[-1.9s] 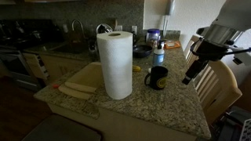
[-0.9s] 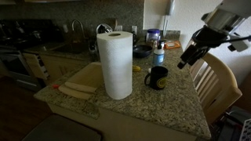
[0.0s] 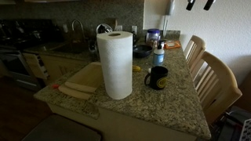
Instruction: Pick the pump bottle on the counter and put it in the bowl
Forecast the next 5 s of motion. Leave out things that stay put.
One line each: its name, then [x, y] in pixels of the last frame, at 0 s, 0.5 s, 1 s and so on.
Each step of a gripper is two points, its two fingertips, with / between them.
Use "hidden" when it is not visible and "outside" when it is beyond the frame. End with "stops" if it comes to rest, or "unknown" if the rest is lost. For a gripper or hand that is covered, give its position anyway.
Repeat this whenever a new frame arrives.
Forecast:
gripper: [204, 9]/[189, 9] [184, 18]/[170, 18] [170, 37]/[157, 35] [176, 41]/[162, 39] [170, 39]/[157, 36] [166, 46]/[154, 41] [173, 40]/[159, 37] [181, 47]/[166, 47] [175, 52]/[162, 54] [168, 49]/[156, 49] [168, 49]/[155, 49]

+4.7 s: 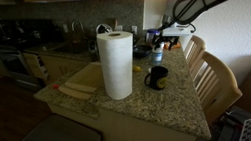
pump bottle with blue label: [157, 55] [157, 55] [157, 55] [158, 55] [158, 55] [158, 55] [158, 55] [158, 55] [159, 55] [160, 47] [161, 37]
gripper: [168, 49]/[155, 49] [166, 49]/[154, 48] [164, 48]/[152, 48] [165, 48]/[152, 48] [166, 52]/[153, 53] [165, 53]/[153, 53] [166, 50]/[153, 50] [166, 50]/[153, 50] [166, 50]/[153, 50] [164, 51]/[154, 51] [166, 36]/[156, 35]

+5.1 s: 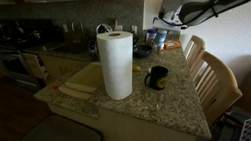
pump bottle with blue label: [161, 35] [162, 25] [164, 14] [163, 8] [156, 20] [149, 36] [146, 41] [143, 46] [141, 47] stops
gripper: [166, 32]/[157, 31] [165, 18]/[155, 15] [158, 18]/[149, 15] outside [161, 16]/[152, 16] [154, 32]/[146, 31] [152, 41]/[144, 40] [151, 43]/[143, 43] [152, 47]/[141, 46] [157, 41]/[146, 39] [162, 26]/[149, 24]

